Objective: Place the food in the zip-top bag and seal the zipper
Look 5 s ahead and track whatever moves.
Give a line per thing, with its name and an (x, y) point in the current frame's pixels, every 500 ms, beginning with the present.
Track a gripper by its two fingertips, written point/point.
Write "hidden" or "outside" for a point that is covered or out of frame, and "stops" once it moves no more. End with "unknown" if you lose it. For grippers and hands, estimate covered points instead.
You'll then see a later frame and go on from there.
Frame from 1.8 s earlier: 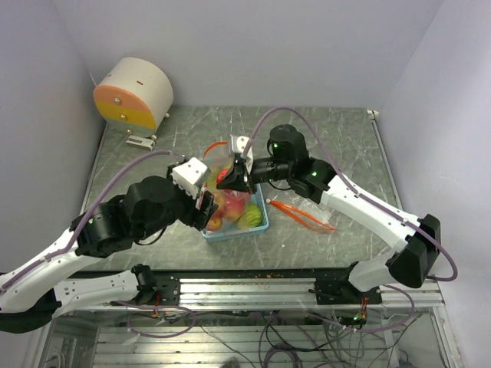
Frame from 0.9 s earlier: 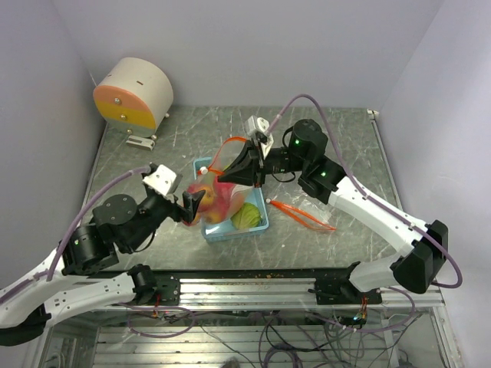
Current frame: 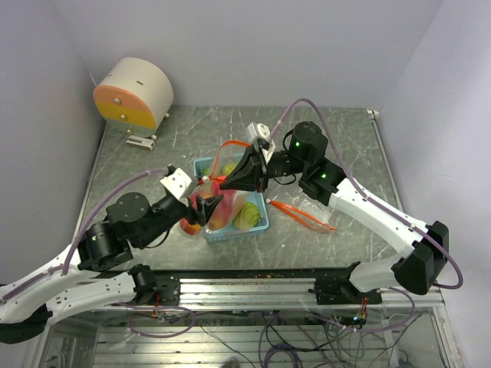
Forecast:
clear zip-top bag of red fruit: (216, 196) (217, 202) (217, 207) (218, 211) (219, 212) (215, 214) (202, 216) (185, 210) (165, 200) (136, 219) (122, 235)
robot's left gripper: (206, 178)/(224, 195) (213, 190)/(213, 190) (212, 193)/(212, 193) (214, 196)/(214, 196) (214, 196)/(214, 196) (214, 197)/(214, 197) (193, 196)/(193, 196) (167, 189)/(167, 189) (146, 169)/(146, 169) (124, 166)/(159, 158) (159, 163)/(192, 163)
robot's right gripper: (220, 187)/(220, 186) (220, 190)/(220, 189) (228, 198)/(222, 180) (214, 193)/(207, 180) (206, 198)/(200, 188) (202, 193)/(201, 192) (206, 186)/(205, 184) (232, 162)/(232, 160) (242, 150)/(251, 131) (276, 171)/(300, 166) (287, 208)/(307, 204)

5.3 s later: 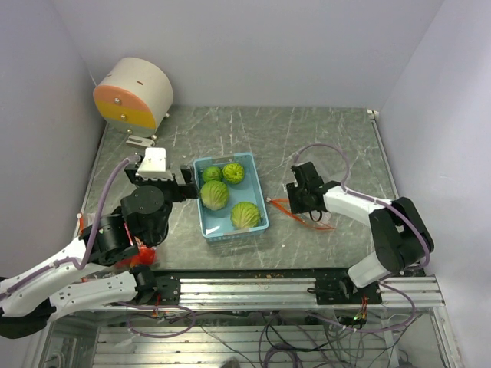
clear zip-top bag with orange zipper: (304, 207) (304, 174) (267, 167) (257, 169) (256, 170) (251, 174) (245, 175) (215, 173) (181, 180) (180, 201) (175, 201)
robot's left gripper: (159, 166)/(193, 167) (175, 167)/(205, 171) (233, 168)/(258, 179) (235, 165)/(257, 172) (234, 165)/(253, 169) (232, 165)/(247, 167) (232, 168)/(232, 168) (198, 166)/(198, 166) (167, 176)/(167, 176) (171, 191)/(171, 191) (162, 189)/(162, 189)
robot's right gripper: (293, 209)/(303, 208) (297, 174)/(297, 174) (258, 167)/(259, 167) (252, 169)/(253, 169) (249, 172)/(250, 172) (250, 174)/(251, 173) (257, 170)/(257, 170) (265, 158)/(265, 158) (214, 184)/(215, 183) (224, 192)/(243, 178) (215, 191)/(238, 180)

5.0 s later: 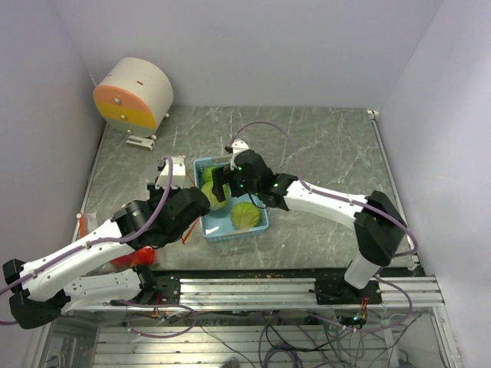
clear zip-top bag with orange zipper: (174, 201) (173, 201) (173, 201) (173, 201) (172, 198) (173, 194) (182, 190) (186, 184) (191, 193) (188, 202) (188, 209)
pale green cabbage: (215, 195) (215, 196) (220, 193) (221, 200) (206, 220) (197, 206) (198, 184) (199, 193) (201, 203) (192, 210) (186, 214)
robot's left gripper: (161, 189)/(161, 189) (161, 190)/(161, 190) (162, 191)/(162, 191) (164, 190)/(164, 190) (168, 188)/(168, 188) (172, 186)/(172, 186) (183, 188)/(183, 188) (196, 182)/(196, 182) (196, 188)/(196, 188) (180, 186)/(180, 186) (157, 184)/(157, 184)
robot's right gripper: (213, 190)/(237, 180) (204, 196)/(226, 188) (222, 193)/(225, 192) (223, 196)/(226, 189) (209, 221)/(206, 212) (199, 200)/(200, 193) (194, 183)/(203, 175) (201, 196)/(213, 190) (194, 201)/(218, 182) (216, 180)/(243, 162) (223, 175)/(247, 166)

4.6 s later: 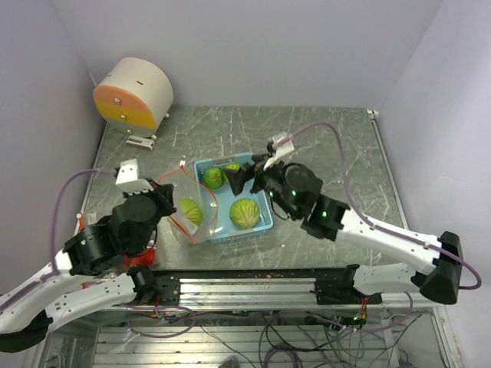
clear zip-top bag with orange zipper: (187, 204) (188, 211) (189, 214) stops
pale green cabbage: (189, 212) (185, 215) (184, 217) (184, 219) stops
bumpy yellow-green fruit: (233, 173) (233, 173) (234, 170) (236, 166) (219, 192) (200, 209) (190, 205) (193, 216) (193, 226) (192, 229) (192, 230)
robot's left gripper: (171, 184)/(171, 184) (163, 188)/(163, 188) (176, 193)/(176, 193) (173, 194)/(173, 194) (175, 194)/(175, 194) (175, 194)/(175, 194) (175, 194)/(175, 194) (176, 195)/(176, 195) (174, 195)/(174, 195) stops
robot's right gripper: (225, 168)/(251, 156) (224, 177)/(248, 169) (224, 177)/(244, 171) (233, 175)/(244, 172) (225, 196)/(231, 185) (202, 219)/(208, 206) (184, 204)/(196, 191) (183, 202)/(205, 181) (210, 184)/(235, 164) (208, 172)/(232, 162) (207, 182)/(225, 175)

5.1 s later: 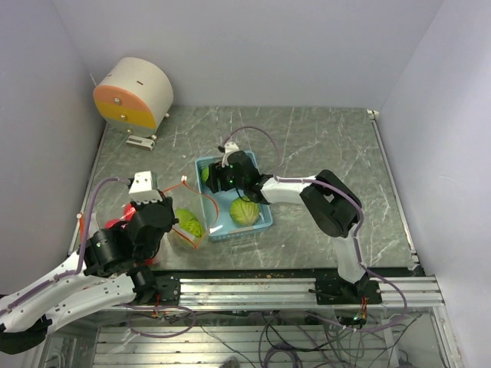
pale green cabbage: (245, 211) (244, 207) (245, 202) (244, 204) (241, 209) (241, 207) (242, 206) (243, 204) stops
small round green fruit: (211, 176) (207, 174) (207, 175) (210, 174) (226, 167) (212, 179) (188, 200) (196, 209) (199, 212) stops
robot's right gripper: (207, 183)/(221, 177) (219, 177)/(221, 176) (202, 172)/(220, 163) (202, 179)/(216, 174) (218, 172)/(232, 164) (194, 221)/(198, 200) (180, 210)/(191, 193) (188, 208)/(207, 185) (222, 183)/(248, 169) (228, 201)/(252, 191) (228, 200)/(247, 191)

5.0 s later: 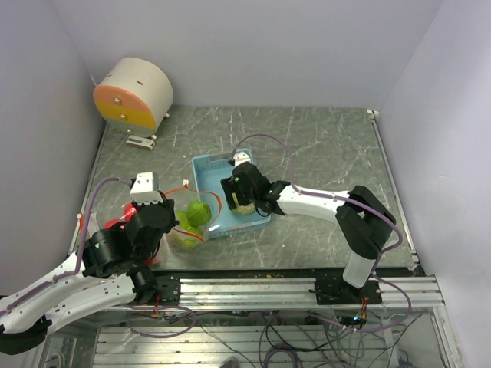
clear zip-top bag with orange zipper: (190, 217) (190, 217) (191, 217) (191, 219) (192, 220) (193, 221) (192, 220) (192, 215) (192, 204) (193, 198) (193, 198)
light blue plastic basket: (231, 193) (231, 193) (231, 193) (231, 193) (231, 193) (231, 193) (231, 193) (232, 193) (234, 193) (240, 191) (246, 190)
pale green cabbage: (183, 224) (183, 224) (182, 224) (182, 225) (181, 226) (180, 227) (180, 227) (183, 223) (188, 214) (196, 208) (203, 204)
pale green cabbage: (243, 201) (239, 191) (215, 208) (207, 215) (200, 221) (196, 225) (197, 223) (197, 216) (197, 204) (193, 199) (185, 198)
bumpy yellow-green fruit: (189, 235) (189, 235) (188, 236) (185, 237) (183, 238) (182, 238) (182, 238) (185, 233) (192, 225) (203, 219) (208, 218)
small round green fruit: (199, 213) (199, 213) (198, 213) (196, 213) (194, 213) (193, 212) (192, 212) (190, 206) (189, 195) (190, 190) (189, 191)
robot's left gripper: (173, 200)/(173, 200) (173, 200)/(173, 200) (173, 200)/(173, 200) (172, 199)/(172, 199) (174, 200)/(174, 200) (174, 200)/(174, 200) (174, 200)/(174, 200) (170, 194)/(170, 194) (159, 188)/(159, 188) (163, 200)/(192, 200) (133, 184)/(164, 185)
robot's right gripper: (228, 200)/(246, 191) (236, 191)/(248, 184) (202, 213)/(207, 199) (182, 206)/(192, 195) (182, 205)/(206, 185) (211, 205)/(227, 195) (213, 216)/(221, 211) (198, 193)/(199, 193) (197, 190)/(198, 190) (198, 179)/(199, 179) (194, 171)/(195, 171)

